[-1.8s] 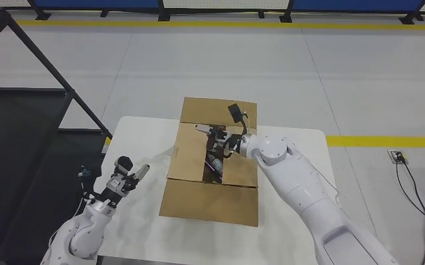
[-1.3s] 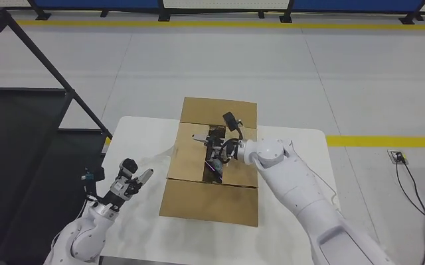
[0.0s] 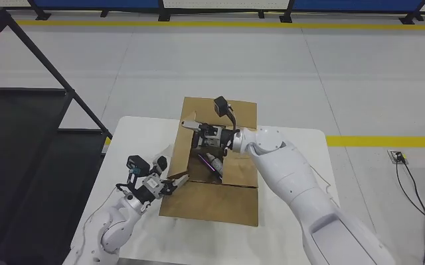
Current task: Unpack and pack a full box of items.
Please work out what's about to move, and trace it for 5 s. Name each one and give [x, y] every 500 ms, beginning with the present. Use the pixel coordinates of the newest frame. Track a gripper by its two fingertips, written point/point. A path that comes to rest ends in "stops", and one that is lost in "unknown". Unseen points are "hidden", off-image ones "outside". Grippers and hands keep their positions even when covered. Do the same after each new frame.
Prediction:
robot's left gripper: [162, 157]/[189, 177] [159, 151]/[189, 169] [143, 147]/[174, 162] [127, 152]/[158, 162] [115, 159]/[146, 164] [112, 167]/[142, 167] [114, 169]/[143, 169] [120, 170]/[149, 172] [116, 167]/[146, 169] [101, 153]/[137, 157] [135, 143]/[170, 158]
robot's right gripper: [183, 122]/[191, 140] [183, 121]/[191, 138] [193, 119]/[198, 137] [198, 119]/[203, 137] [197, 120]/[202, 138] [196, 121]/[201, 140] [196, 121]/[201, 139] [195, 121]/[200, 139] [196, 121]/[200, 139] [202, 122]/[205, 137] [228, 126]/[226, 133]

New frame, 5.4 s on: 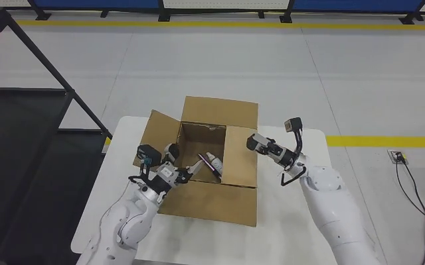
robot's left gripper: [173, 144]/[204, 162] [175, 145]/[205, 163] [203, 155]/[229, 171] [208, 160]/[232, 171] [218, 167]/[235, 169] [225, 166]/[240, 168] [227, 162]/[240, 165] [240, 153]/[257, 161] [260, 151]/[280, 157] [267, 156]/[290, 158] [266, 158]/[291, 159]
robot's right gripper: [254, 135]/[248, 139] [256, 136]/[250, 140] [295, 149]/[273, 145] [309, 152]/[281, 147] [319, 153]/[290, 148] [321, 155]/[291, 150] [318, 156]/[289, 151] [329, 155]/[298, 149] [363, 164]/[325, 153] [377, 168]/[337, 157] [373, 165]/[334, 155]

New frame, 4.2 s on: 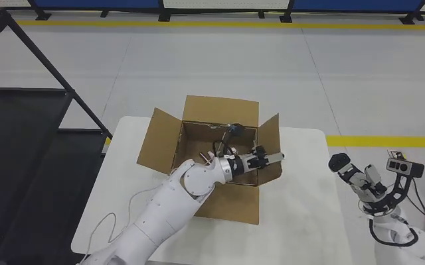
robot's left gripper: [263, 152]/[284, 156] [267, 157]/[291, 159] [266, 158]/[291, 158] [267, 160]/[293, 160] [267, 150]/[291, 151] [242, 132]/[261, 134] [227, 133]/[244, 137] [193, 125]/[202, 122] [147, 138]/[146, 131] [150, 141]/[151, 135] [150, 141]/[151, 135]
robot's right gripper: [372, 167]/[332, 155] [376, 166]/[336, 156] [373, 165]/[334, 155] [379, 169]/[338, 157] [373, 166]/[333, 155] [382, 147]/[338, 142] [379, 148]/[335, 143] [288, 159]/[280, 141] [219, 167]/[241, 144] [215, 161]/[240, 141] [213, 163]/[238, 143]

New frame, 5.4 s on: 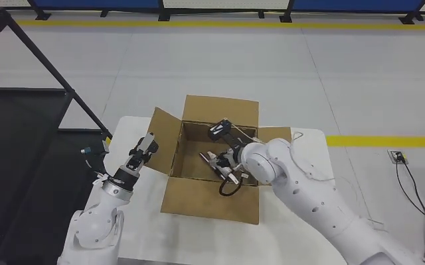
aerosol spray can: [232, 157] [232, 157] [232, 157] [229, 154] [237, 146] [278, 139] [305, 155] [309, 165] [307, 170] [305, 174] hidden
robot's left gripper: [150, 141]/[151, 135] [146, 142]/[145, 136] stops
robot's right gripper: [208, 164]/[238, 143] [214, 161]/[243, 143] [218, 160]/[239, 148] [224, 152]/[233, 148] [221, 147]/[230, 141] [276, 138]/[289, 136] [306, 152]/[320, 154] [307, 161]/[319, 162] [303, 167]/[317, 168] [294, 168]/[325, 171] [293, 135]/[339, 143]

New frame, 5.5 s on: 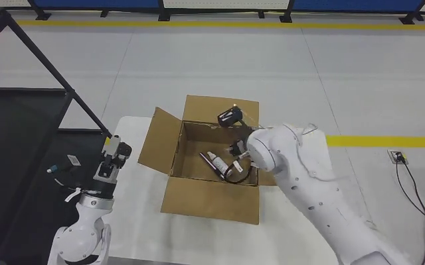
white plastic bottle: [220, 164] [220, 164] [220, 164] [220, 164] [220, 163] [220, 160] [218, 156] [211, 148] [205, 132] [247, 137] [278, 150]
robot's right gripper: [223, 153]/[257, 132] [203, 172]/[230, 149] [210, 166]/[233, 153] [211, 169]/[232, 157] [219, 170]/[235, 162] [219, 174]/[232, 167] [218, 165]/[224, 162] [213, 158]/[218, 154] [207, 142]/[212, 138] [231, 150]/[238, 145] [313, 171]/[322, 171]

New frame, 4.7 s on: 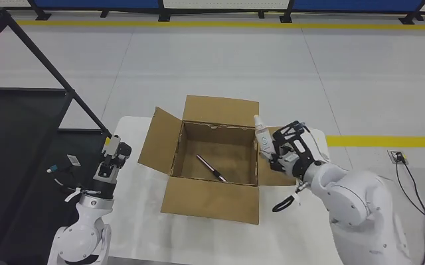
white plastic bottle: [264, 138] [288, 158] [311, 177] [318, 187] [315, 189] [314, 189] hidden [314, 189] stops
robot's left gripper: [122, 145]/[115, 137] [122, 145]/[115, 137] [122, 145]/[115, 137] [122, 145]/[115, 137] [122, 145]/[115, 137] [111, 146]/[101, 138] [91, 160]/[74, 152] [89, 163]/[68, 156] stops
robot's right gripper: [261, 151]/[268, 147] [324, 188]/[333, 189] [318, 193]/[327, 194] [315, 192]/[323, 194] [310, 190]/[330, 194] [297, 153]/[338, 155] [225, 143]/[259, 120] [196, 170]/[222, 146] [190, 174]/[218, 153] [193, 179]/[220, 156] [189, 184]/[214, 159]

